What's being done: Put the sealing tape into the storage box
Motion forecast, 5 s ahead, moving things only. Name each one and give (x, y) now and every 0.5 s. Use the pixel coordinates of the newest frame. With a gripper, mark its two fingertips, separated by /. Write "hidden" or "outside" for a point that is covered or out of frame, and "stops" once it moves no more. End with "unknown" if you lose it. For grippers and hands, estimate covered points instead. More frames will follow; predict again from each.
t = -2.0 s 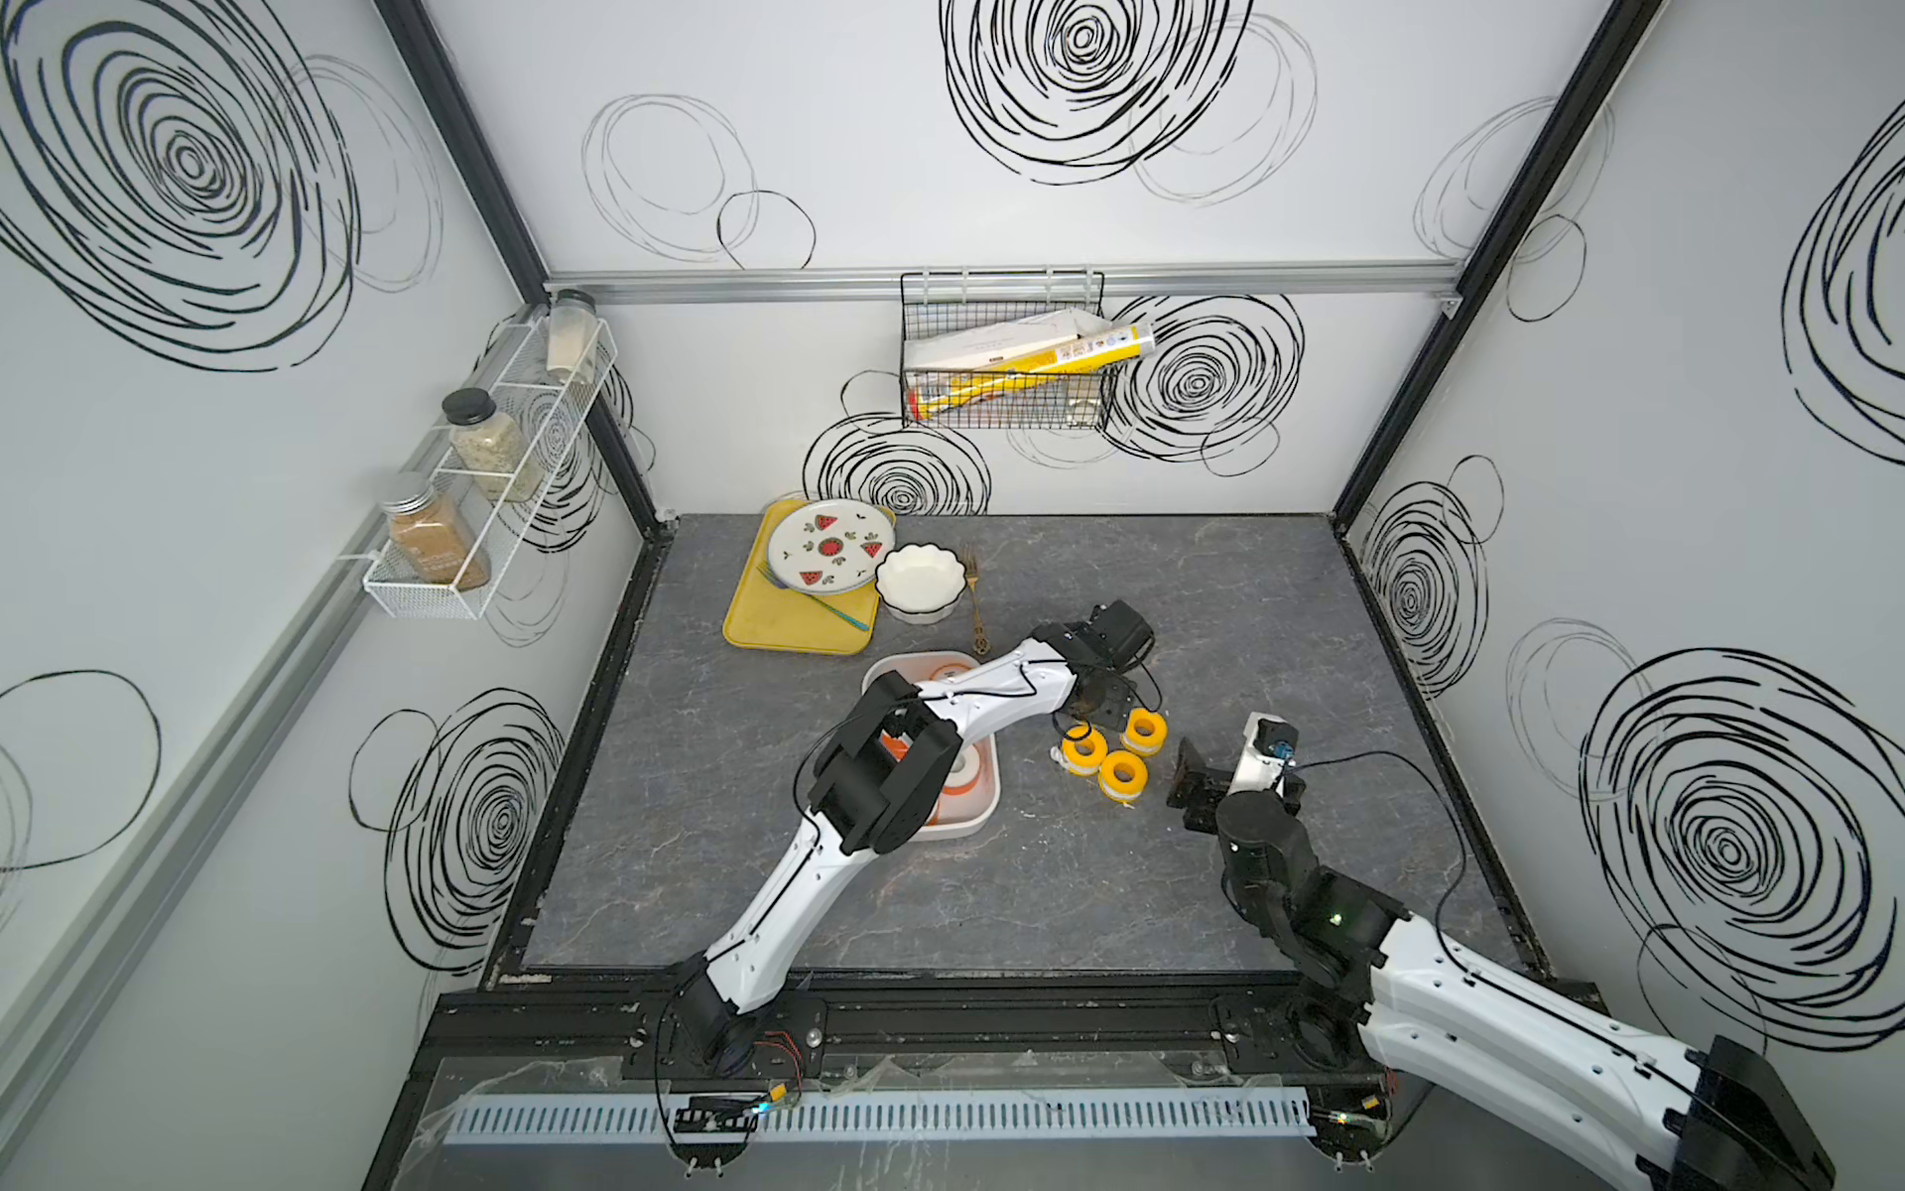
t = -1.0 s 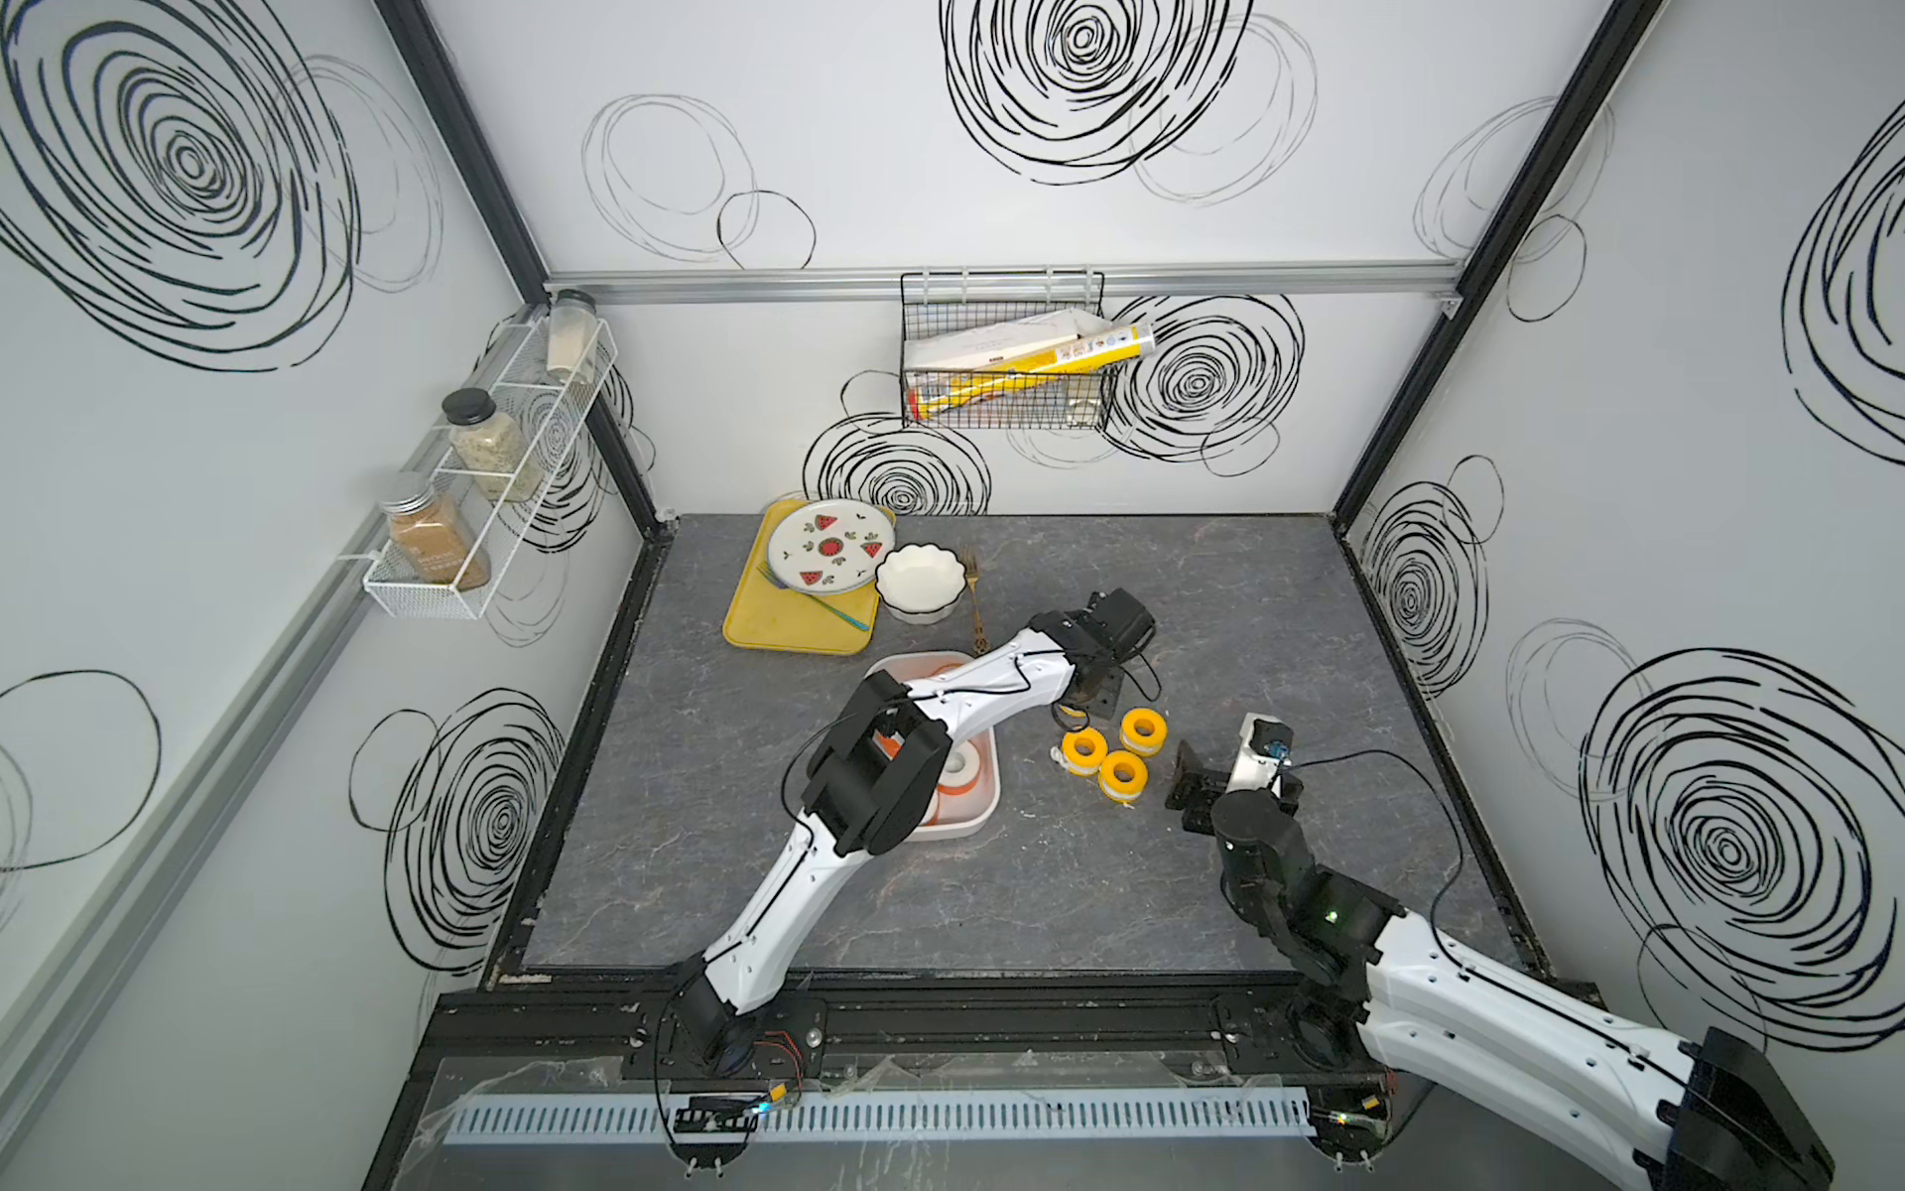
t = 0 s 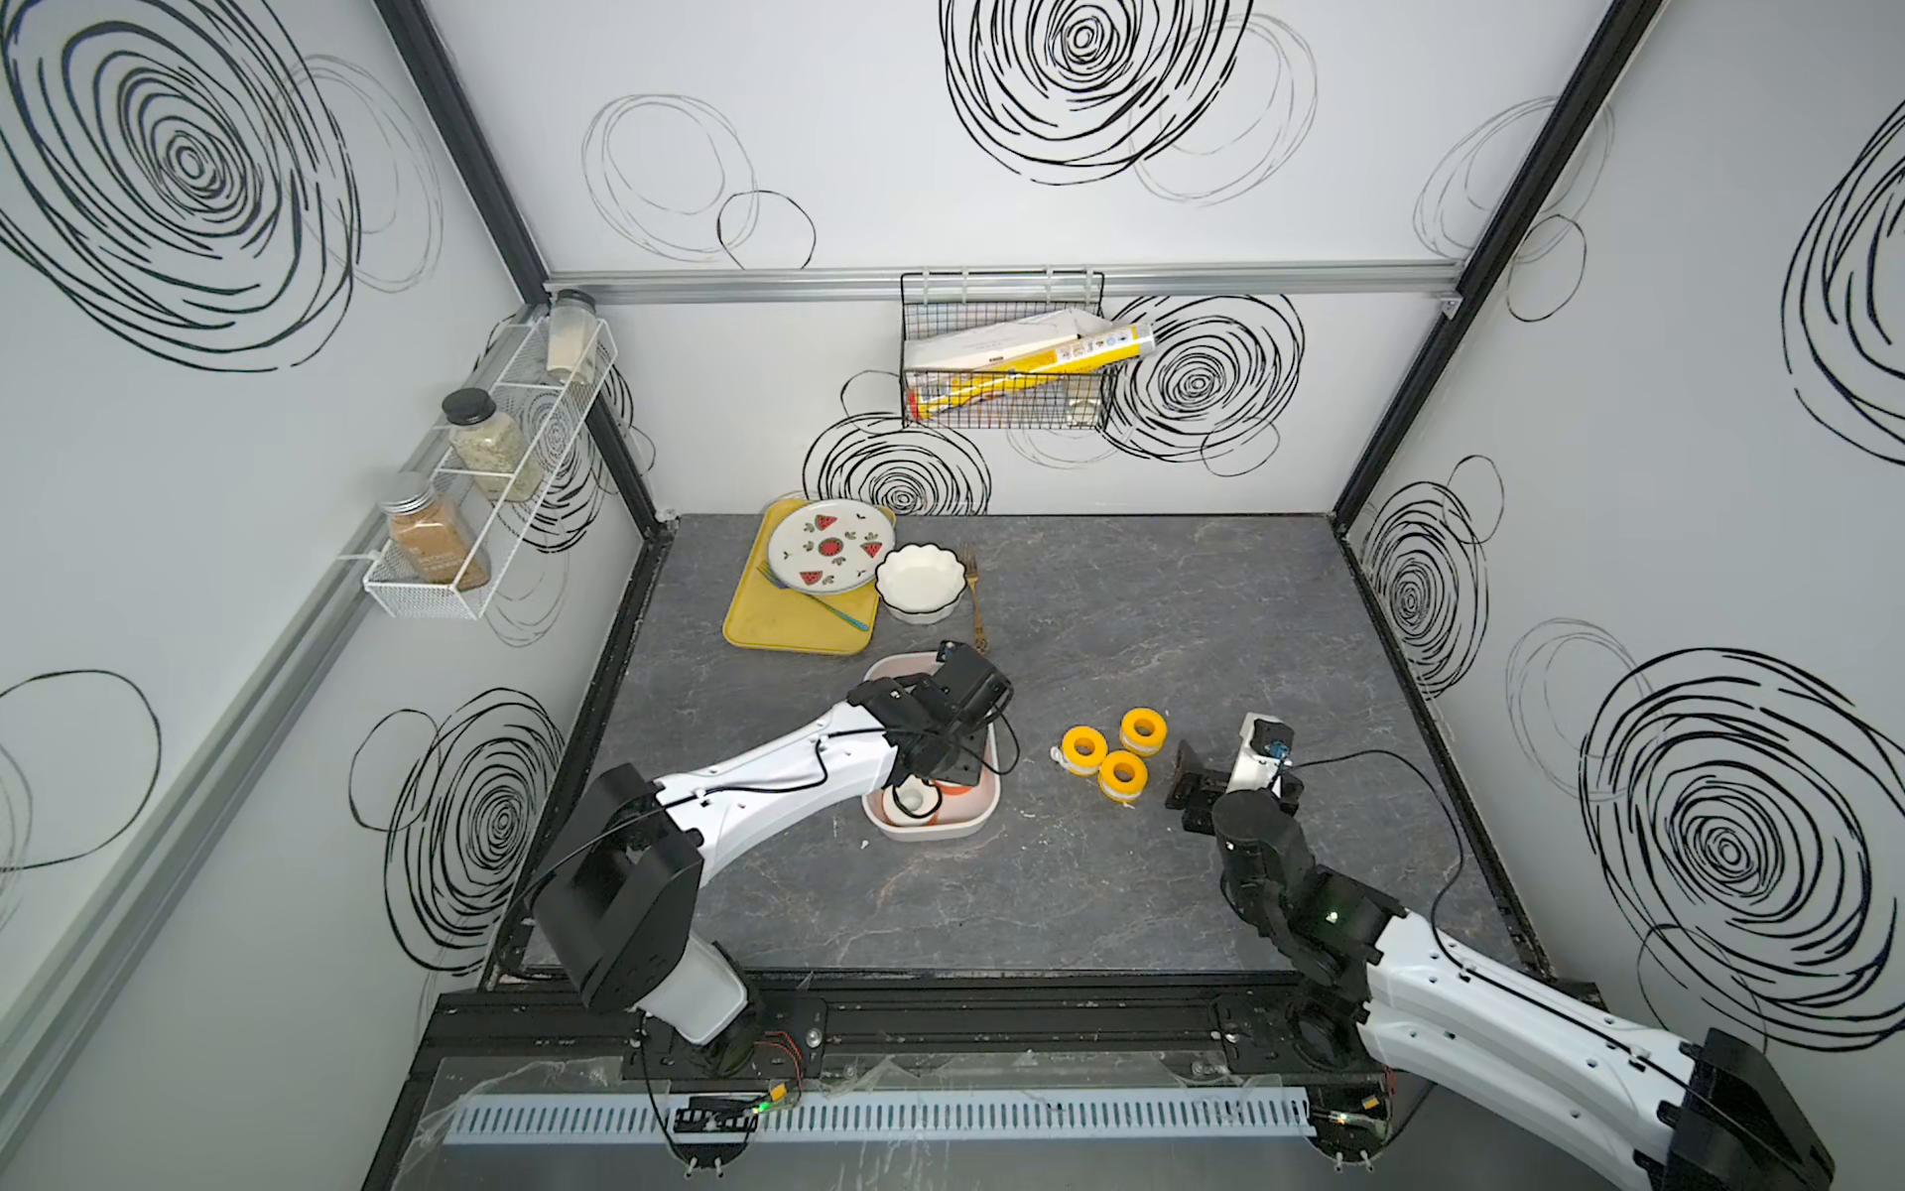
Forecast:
robot's left gripper: (923, 746)/(969, 755) (927, 744)/(972, 749) (929, 754)/(977, 759) (926, 753)/(984, 760) (934, 754)/(974, 759) (935, 795)/(952, 797) (940, 793)/(955, 796) (938, 781)/(955, 784) (931, 765)/(959, 769) (860, 732)/(898, 734) (838, 733)/(882, 735)
robot's right gripper: (1181, 745)/(1252, 757) (1181, 745)/(1251, 757) (1180, 746)/(1250, 758) (1179, 746)/(1249, 758) (1179, 746)/(1249, 757) (1179, 746)/(1249, 757) (1179, 746)/(1249, 757) (1178, 746)/(1249, 757) (1176, 744)/(1248, 756) (1174, 744)/(1248, 755) (1147, 723)/(1224, 729)

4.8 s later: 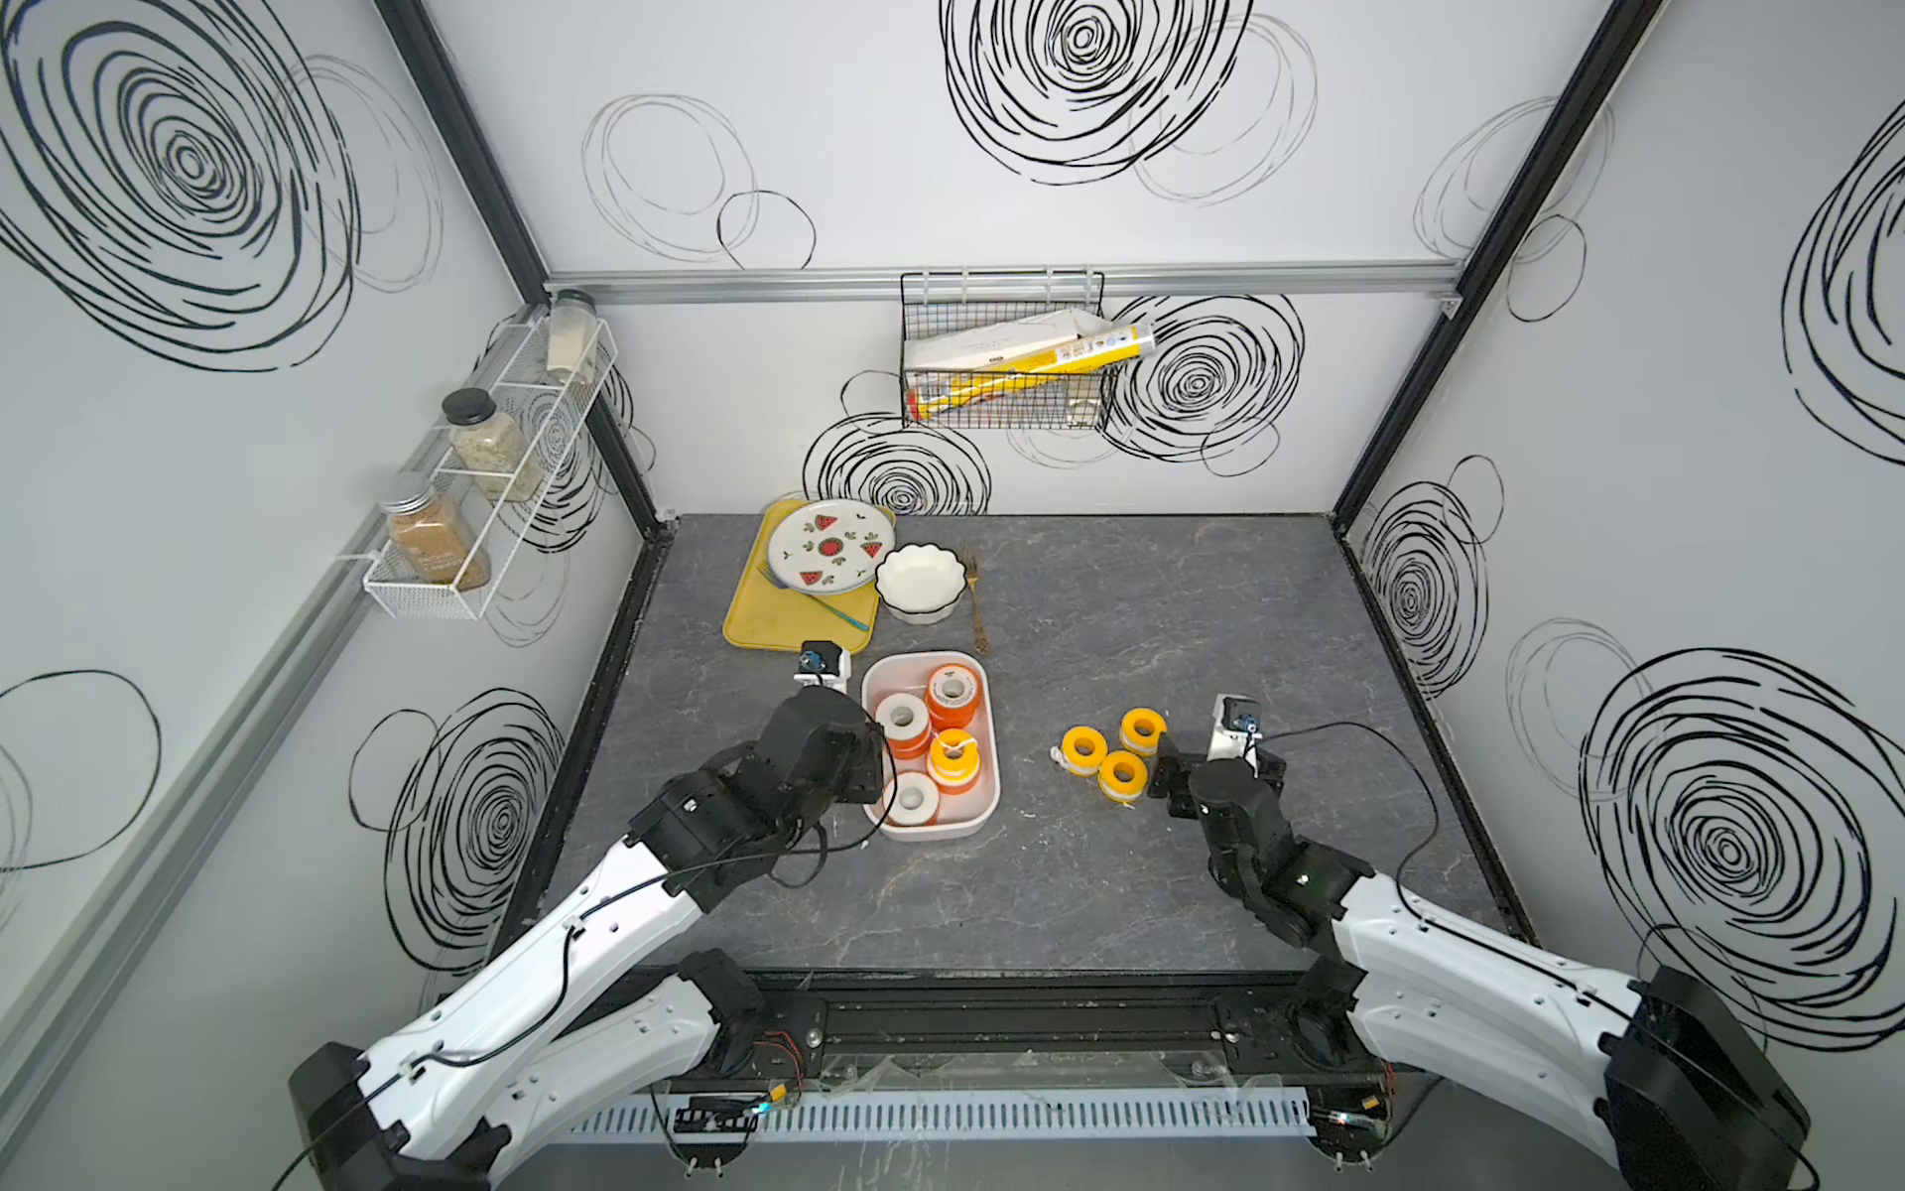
robot's left gripper: (840, 732)/(882, 733) (838, 734)/(882, 736) (839, 735)/(882, 736) (839, 734)/(882, 736) (839, 734)/(882, 736) (839, 735)/(882, 736) (840, 735)/(882, 737) (840, 735)/(882, 737) (829, 731)/(872, 731) (794, 721)/(842, 715) (774, 716)/(826, 707)
robot's right gripper: (1161, 737)/(1238, 745) (1124, 696)/(1198, 699) (1112, 704)/(1180, 706) (1111, 719)/(1171, 720) (1115, 725)/(1168, 727) (1119, 729)/(1166, 730) (1122, 725)/(1161, 726) (1123, 709)/(1160, 710) (1042, 693)/(1076, 687) (904, 770)/(936, 752) (890, 791)/(923, 771)

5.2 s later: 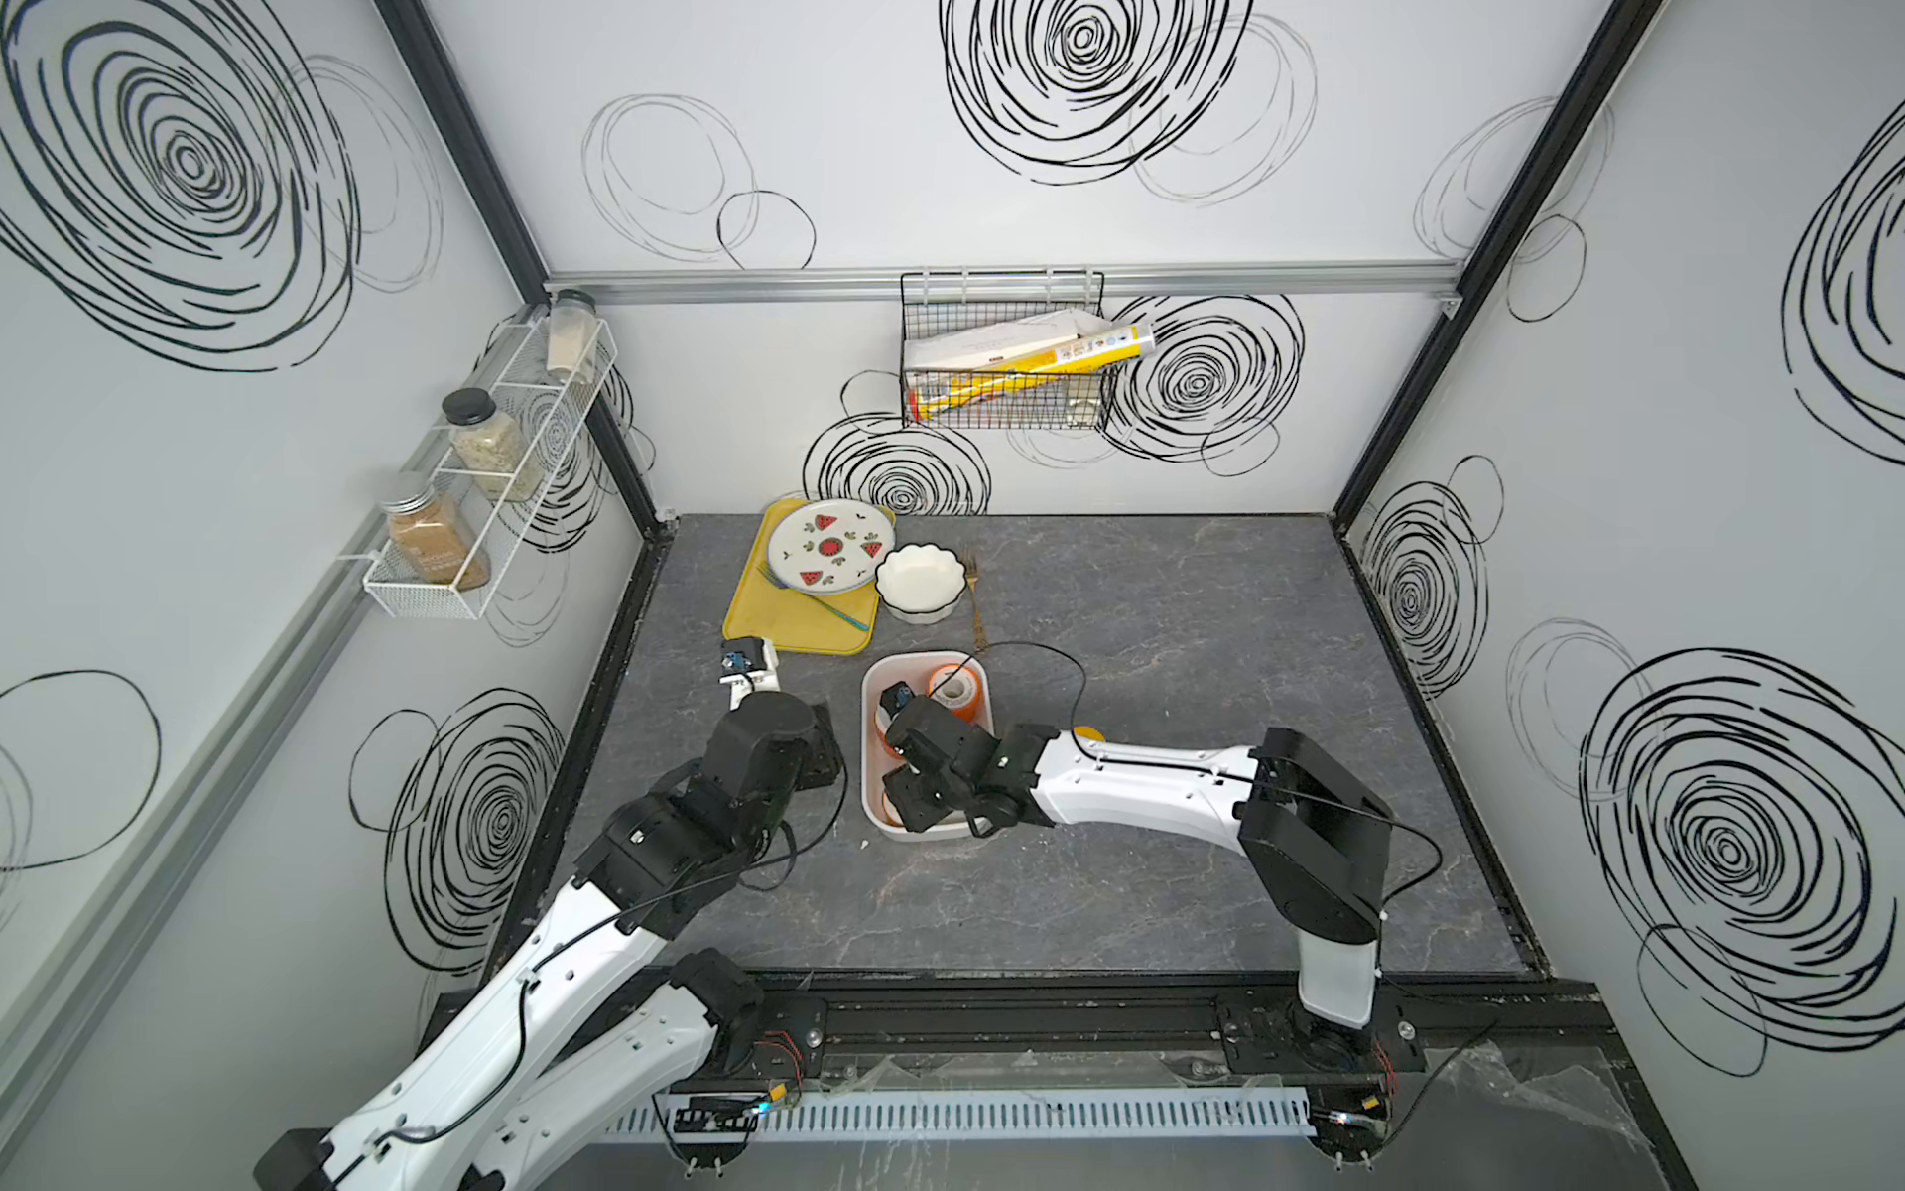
robot's left gripper: (773, 717)/(826, 707) (772, 717)/(828, 707) (774, 718)/(830, 708) (777, 719)/(832, 709) (777, 719)/(833, 709) (777, 719)/(833, 710) (782, 720)/(838, 712) (800, 723)/(855, 718) (931, 732)/(987, 746) (1007, 735)/(1062, 759) (1033, 750)/(1083, 780)
robot's right gripper: (889, 793)/(925, 771) (881, 801)/(927, 772) (882, 801)/(927, 771) (889, 799)/(930, 773) (885, 803)/(932, 772) (950, 743)/(1007, 714) (1135, 736)/(1204, 735) (1187, 734)/(1258, 749) stops

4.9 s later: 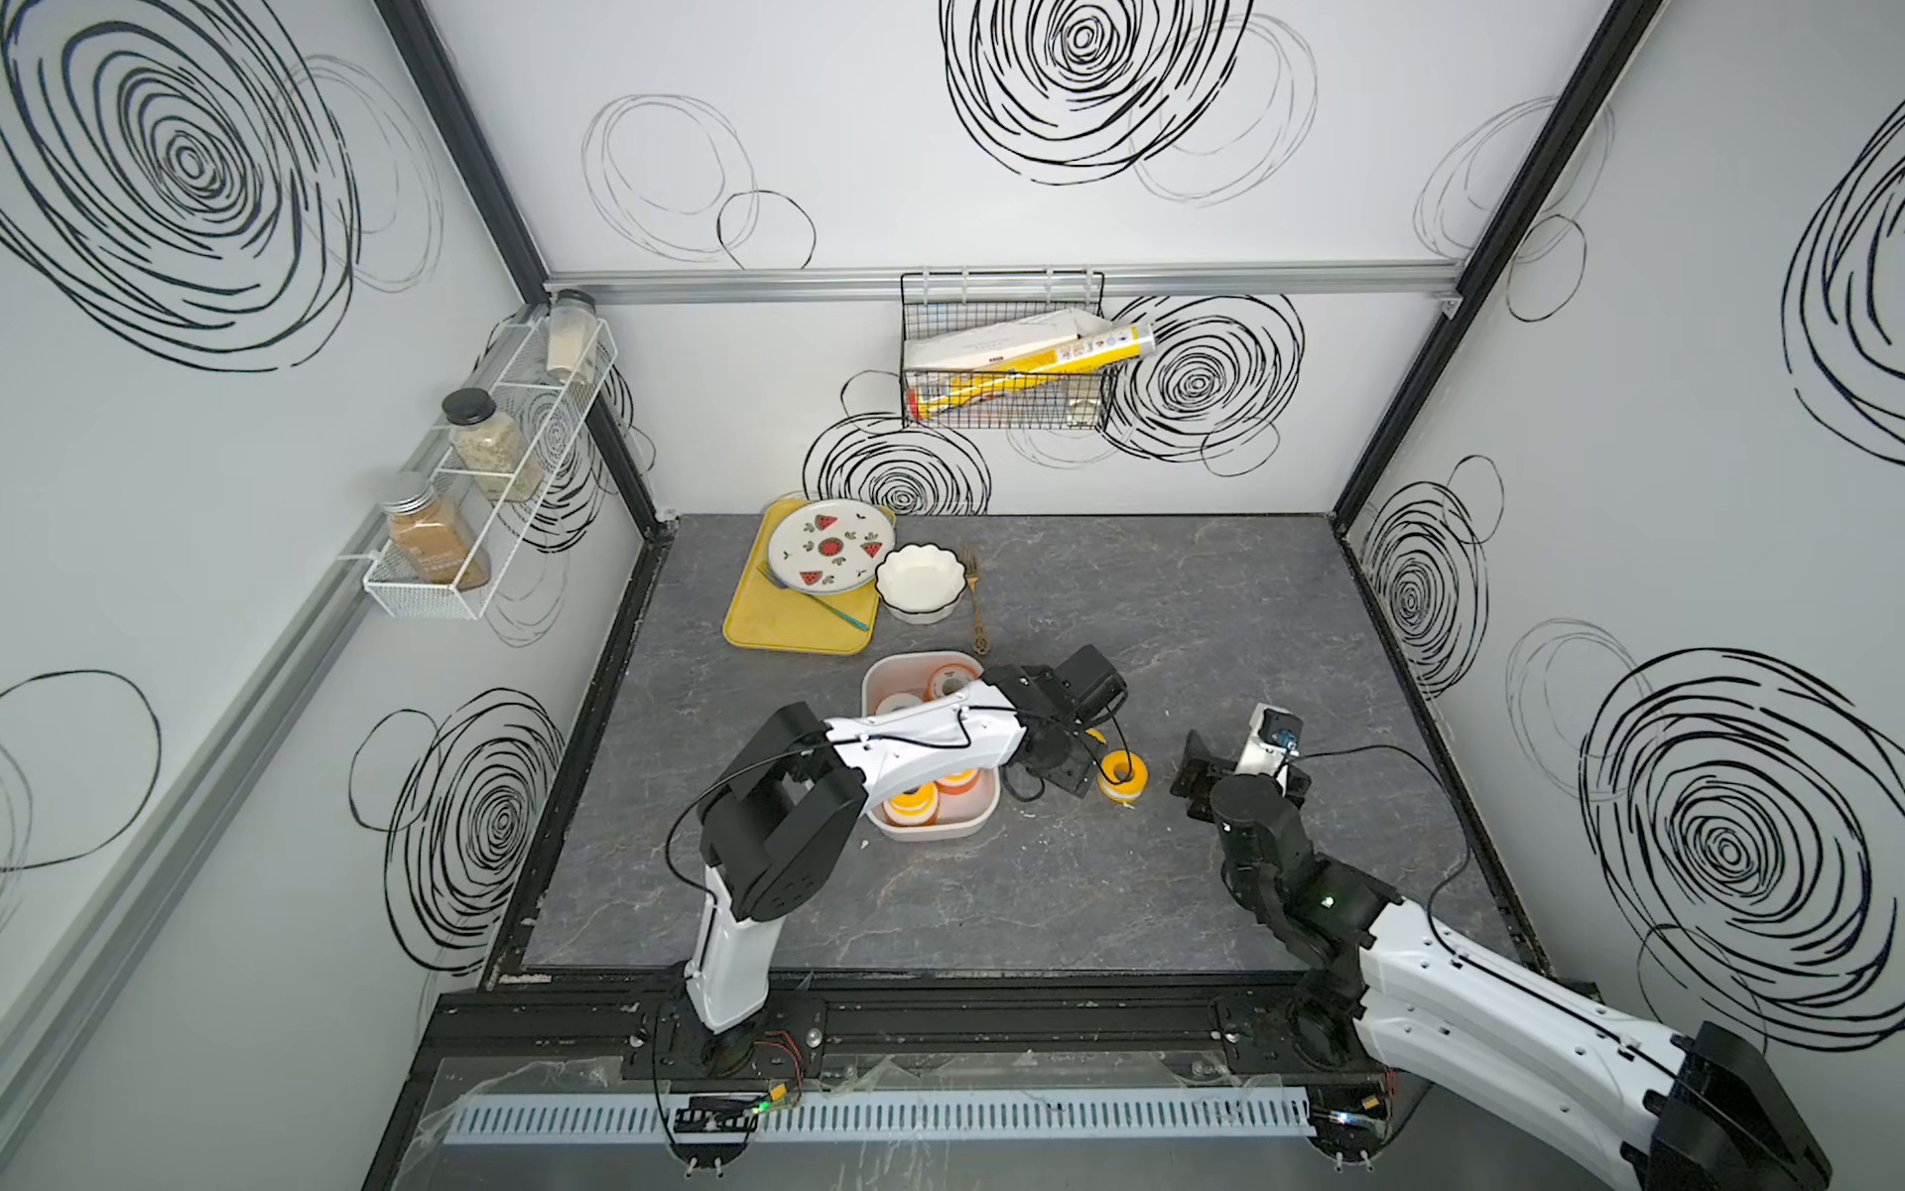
yellow sealing tape roll: (1083, 750) (1083, 750) hidden hidden hidden hidden hidden hidden hidden hidden (952, 682)
robot's left gripper: (1034, 744)/(1085, 772) (1041, 754)/(1091, 786) (1053, 740)/(1104, 769) (1055, 736)/(1101, 760) (1055, 733)/(1093, 753) (1038, 686)/(1078, 702) (942, 669)/(981, 673) (936, 675)/(979, 679) (933, 676)/(986, 681) (938, 643)/(995, 646) (870, 665)/(934, 666)

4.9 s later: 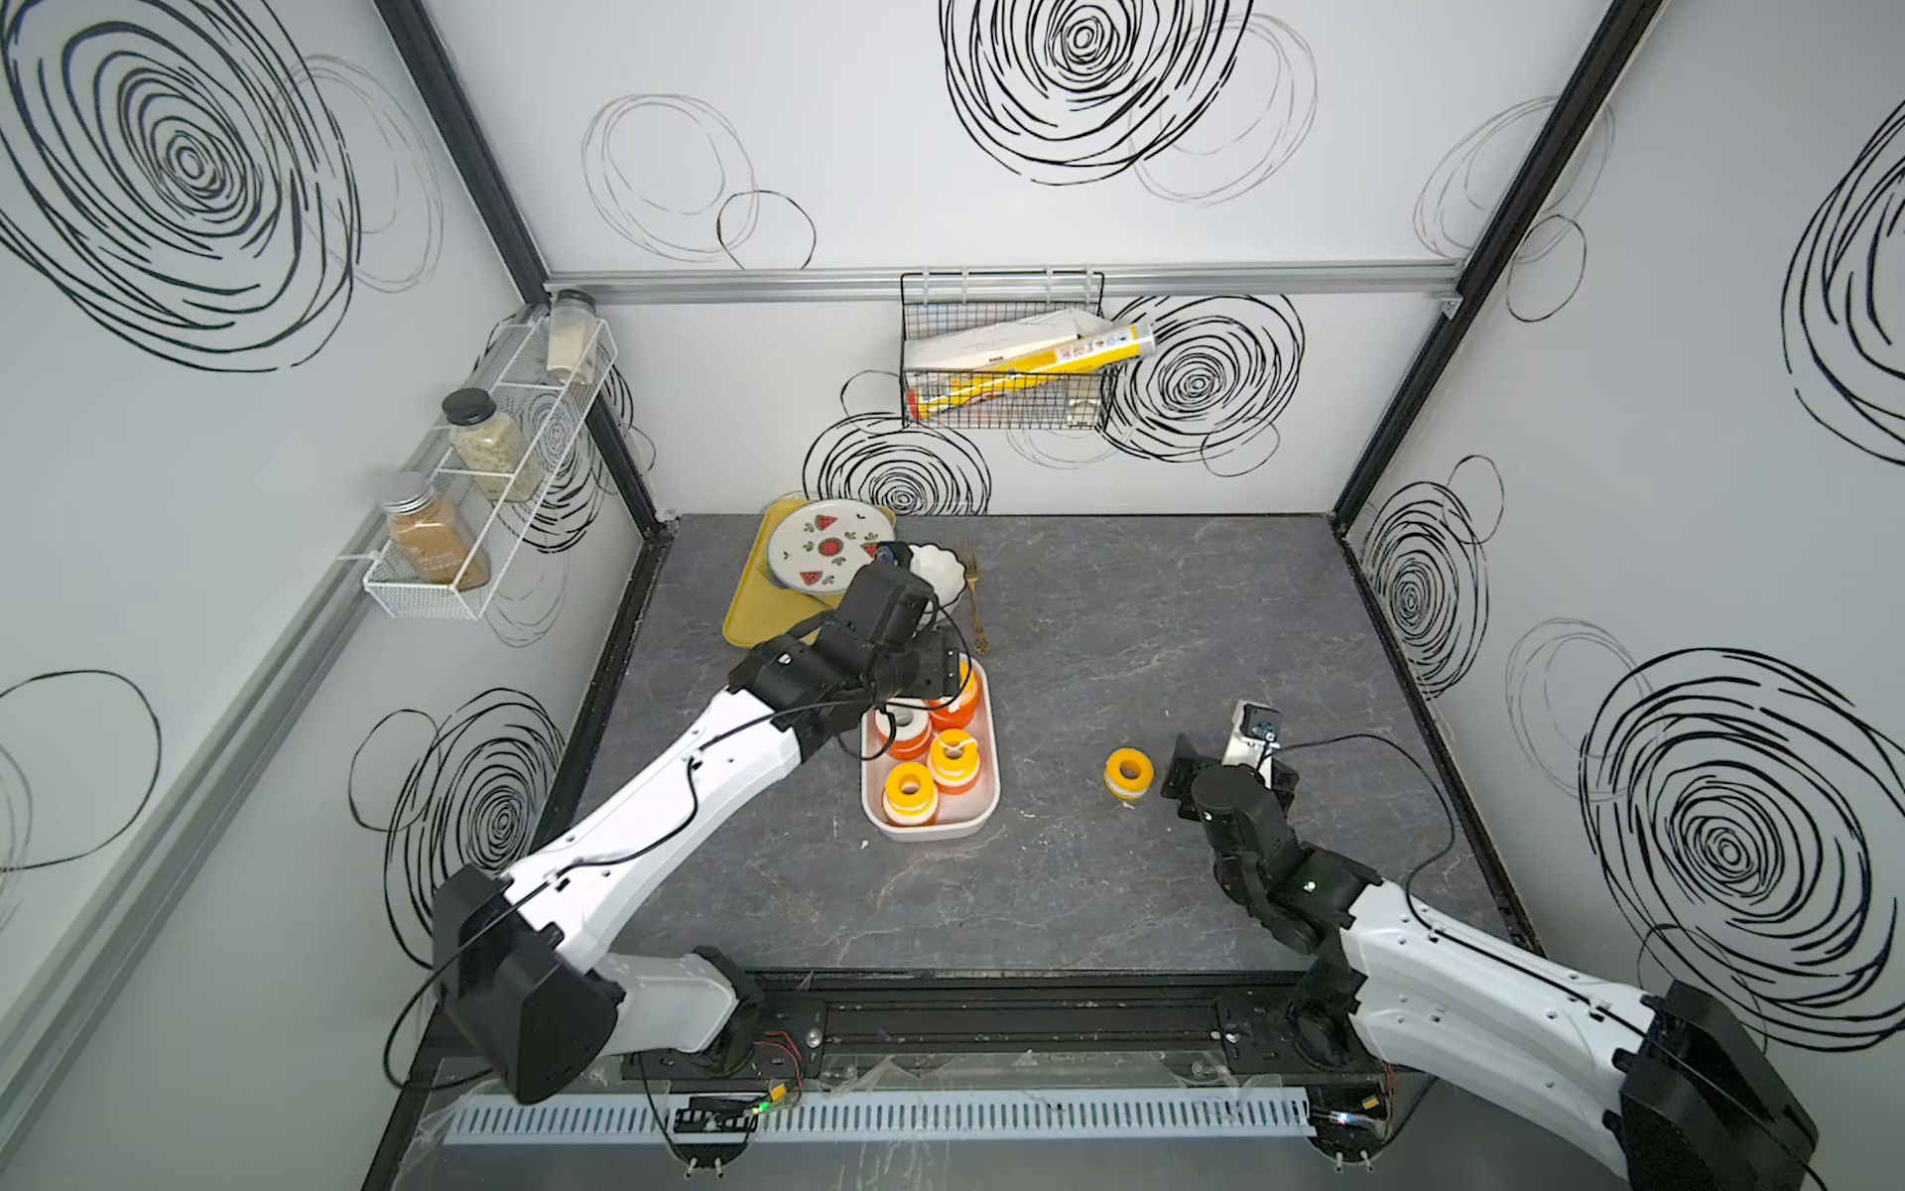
yellow sealing tape roll: (1128, 771) (1128, 771) (1128, 771) (1128, 771) hidden hidden hidden hidden hidden hidden (1062, 731)
robot's left gripper: (894, 648)/(956, 650) (818, 705)/(883, 705) (806, 716)/(872, 715) stops
robot's right gripper: (1181, 738)/(1252, 753) (1178, 738)/(1251, 753) (1175, 735)/(1254, 751) (1146, 736)/(1224, 742) (1093, 729)/(1166, 717) (1096, 761)/(1165, 749) (1094, 774)/(1156, 763) (1097, 772)/(1151, 763) (1105, 772)/(1145, 765) (1099, 764)/(1136, 758) (1044, 722)/(1079, 712)

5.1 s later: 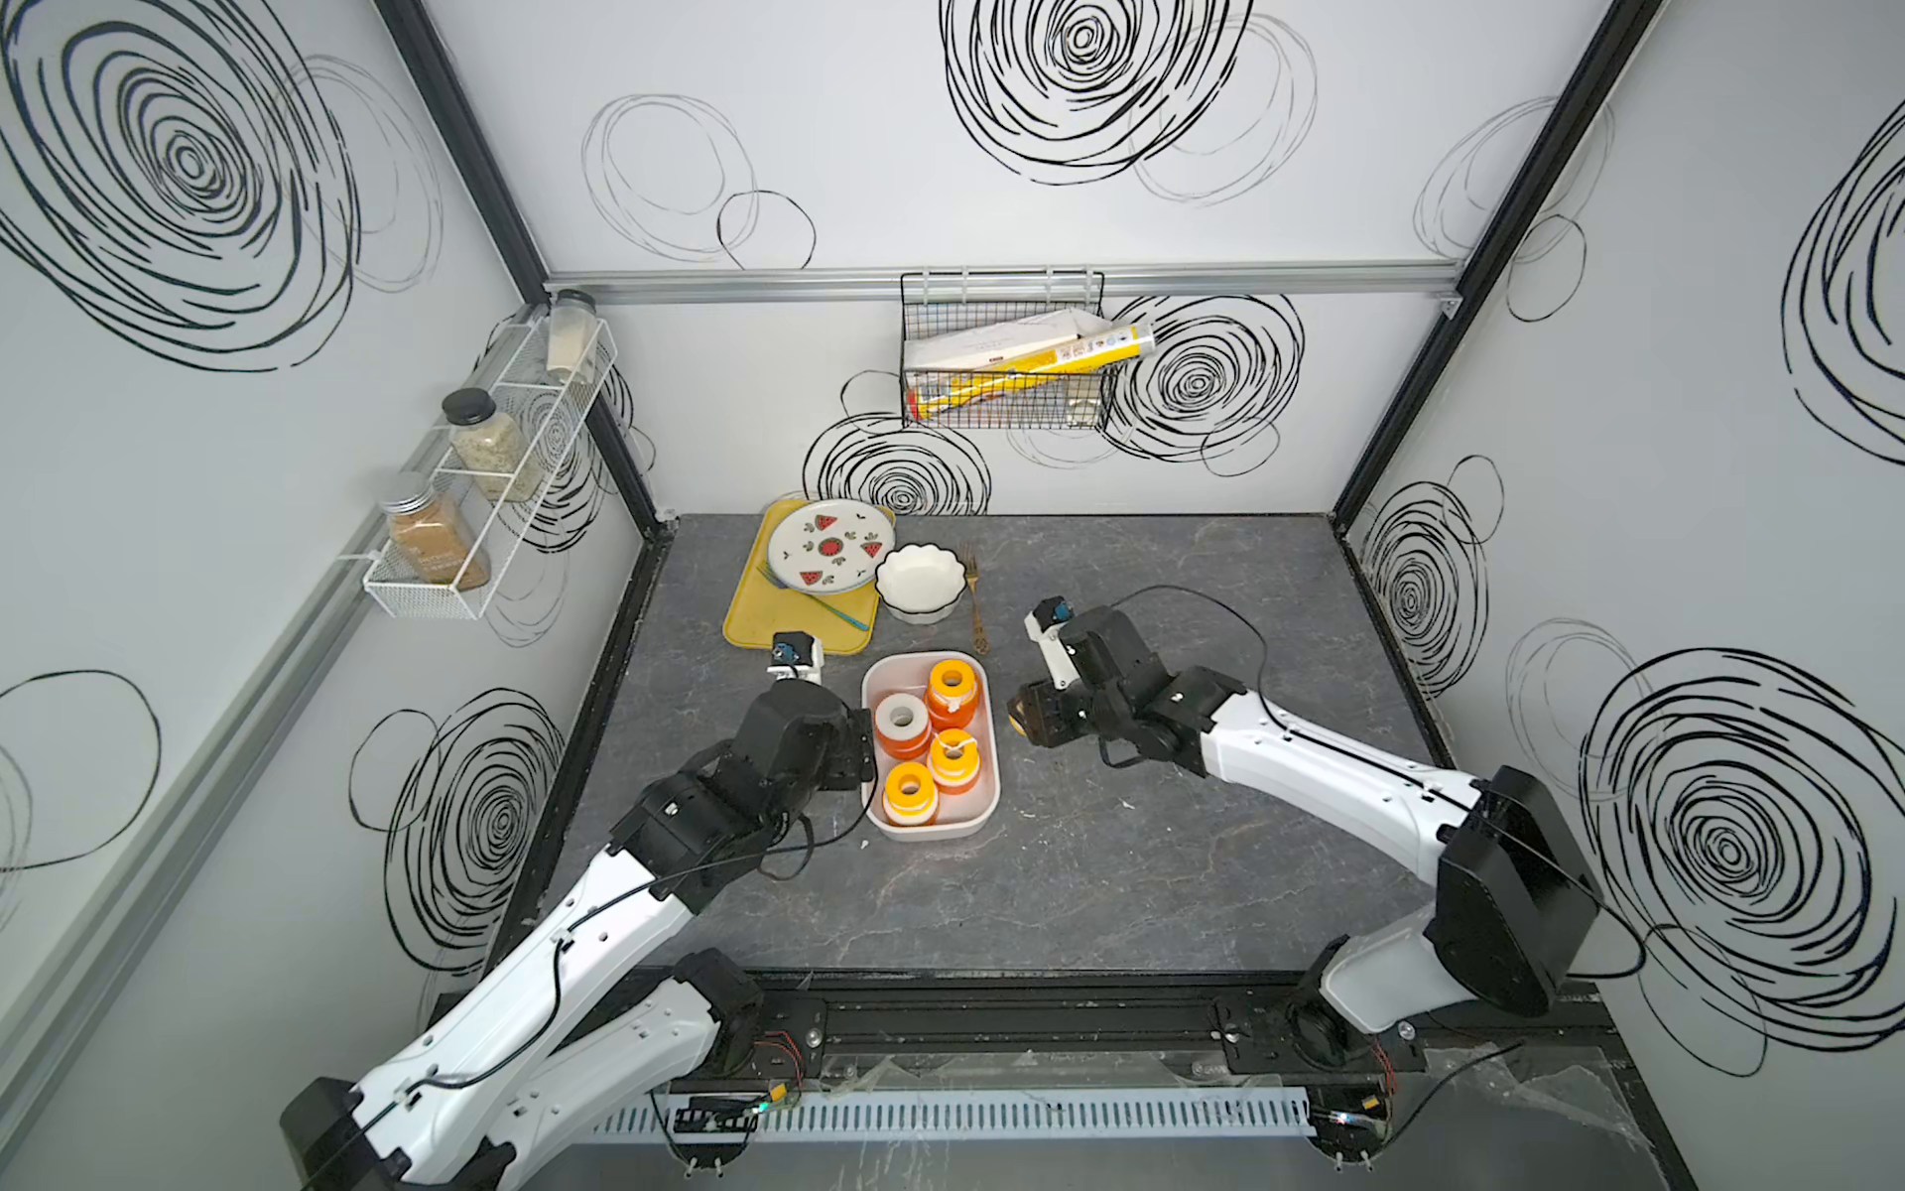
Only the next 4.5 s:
yellow sealing tape roll: (1036, 718) hidden hidden hidden hidden (899, 709) stops
robot's left gripper: (802, 719)/(868, 716) (788, 714)/(855, 709) (786, 714)/(854, 708) (787, 714)/(855, 709) (787, 714)/(855, 709) (783, 714)/(855, 708) (757, 695)/(843, 684) (801, 678)/(881, 667) (708, 714)/(784, 693) (731, 676)/(803, 667)
robot's right gripper: (1011, 708)/(1045, 696) (915, 713)/(949, 697) (881, 705)/(914, 690) (875, 706)/(915, 687) (869, 710)/(917, 686) (901, 684)/(954, 657) (1095, 680)/(1178, 667) (1205, 695)/(1294, 704) (1273, 698)/(1356, 726) (1269, 691)/(1348, 715)

